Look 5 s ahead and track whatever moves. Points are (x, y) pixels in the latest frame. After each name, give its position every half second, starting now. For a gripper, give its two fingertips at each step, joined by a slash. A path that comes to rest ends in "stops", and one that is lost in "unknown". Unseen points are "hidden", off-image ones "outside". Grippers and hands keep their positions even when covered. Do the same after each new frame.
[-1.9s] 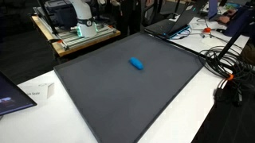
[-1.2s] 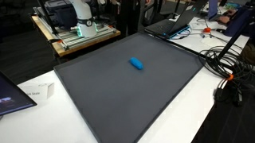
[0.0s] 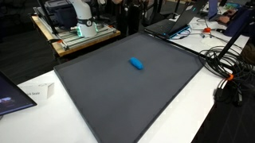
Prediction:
gripper: (128, 16)/(140, 19) (133, 25)/(144, 28) (135, 33)/(146, 37) (136, 38)/(146, 44) (139, 36)/(148, 44) (149, 36)/(156, 43) (154, 39)/(162, 42) (156, 43)/(163, 43) (155, 45)/(164, 42) (153, 48)/(163, 42) (150, 51)/(161, 43)

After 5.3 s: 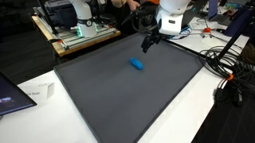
gripper: (144, 52)/(155, 44) (139, 52)/(150, 44) (134, 53)/(147, 45) (129, 57)/(142, 47) (124, 57)/(136, 46) (120, 54)/(131, 43) (117, 52)/(127, 41) (116, 49)/(126, 41) (119, 45)/(130, 40) (117, 51)/(128, 47) (117, 52)/(128, 49)

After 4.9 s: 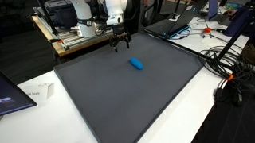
gripper: (118, 52)/(128, 48) (117, 52)/(128, 49) (122, 51)/(133, 47) (130, 47)/(140, 43) (128, 50)/(138, 46) (130, 56)/(139, 52) (135, 56)/(143, 51) (136, 56)/(144, 52) (137, 60)/(143, 54) (135, 63)/(140, 56) (134, 65)/(139, 57)

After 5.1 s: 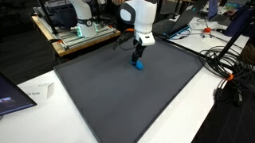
gripper: (135, 65)/(140, 57) (135, 67)/(140, 59) (136, 67)/(138, 62) (137, 65)/(138, 64) (136, 67)/(139, 61) (136, 65)/(141, 59) (137, 58)/(143, 54) (137, 52)/(145, 51) (135, 50)/(146, 50) (135, 49)/(147, 50) (135, 49)/(148, 51)

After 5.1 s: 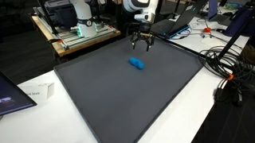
gripper: (135, 49)/(147, 51) (133, 50)/(145, 53) (135, 49)/(147, 52) (139, 47)/(152, 50) (140, 48)/(152, 52) (140, 48)/(152, 53) (143, 50)/(155, 53) (143, 56)/(154, 55) (140, 54)/(150, 51) (141, 54)/(151, 48) (139, 57)/(149, 48)

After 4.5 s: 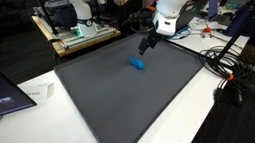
gripper: (141, 54)/(151, 48) (139, 57)/(149, 48) (135, 61)/(144, 49) (132, 68)/(139, 55) (130, 72)/(134, 58) (129, 73)/(130, 58) (129, 73)/(129, 59) (125, 73)/(126, 60) (125, 67)/(126, 56) (124, 60)/(125, 51) (122, 55)/(126, 48)

